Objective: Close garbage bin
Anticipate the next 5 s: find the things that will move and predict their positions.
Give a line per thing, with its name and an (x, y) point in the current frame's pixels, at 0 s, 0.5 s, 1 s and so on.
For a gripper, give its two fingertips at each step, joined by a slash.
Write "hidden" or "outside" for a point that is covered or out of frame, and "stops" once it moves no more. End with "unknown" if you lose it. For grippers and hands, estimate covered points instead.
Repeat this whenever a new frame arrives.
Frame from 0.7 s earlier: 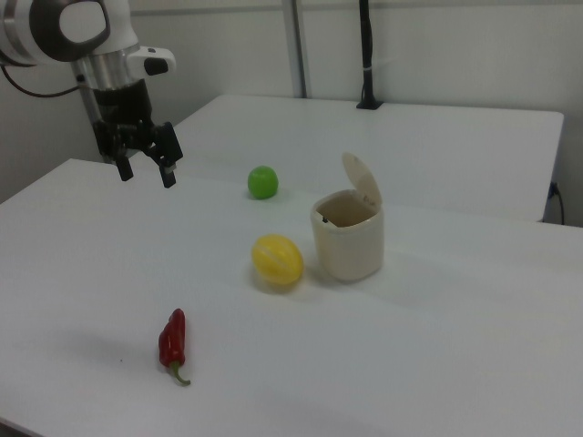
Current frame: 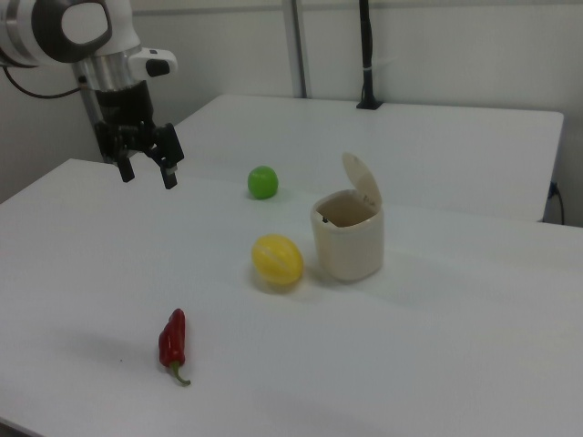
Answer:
cream garbage bin lid: (362, 181) (362, 181) (362, 181) (362, 181) (362, 181) (362, 181) (362, 181) (362, 181) (362, 181) (357, 184) (354, 191)
gripper: (173, 186)/(135, 181) (172, 188)/(137, 183) (159, 192)/(154, 191) (173, 186)/(172, 186) (243, 169)/(243, 169) (299, 153)/(298, 153) (346, 137)/(345, 136) (373, 141)/(373, 141) (371, 151)/(370, 151) (362, 163)/(362, 163) (350, 182)/(350, 182)

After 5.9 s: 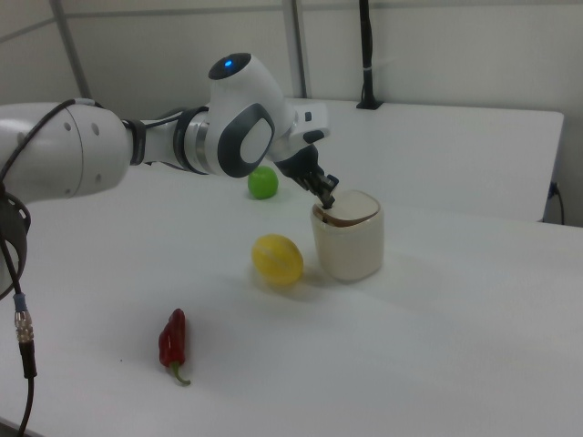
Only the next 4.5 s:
gripper: (333, 203)/(332, 203) (333, 208)/(332, 208) (333, 213)/(332, 212) (333, 214)/(332, 214) (333, 214)/(332, 214) (333, 213)/(332, 213) (299, 185)/(299, 185) (227, 175)/(227, 175) (183, 178)/(182, 178) (181, 180)/(160, 178)

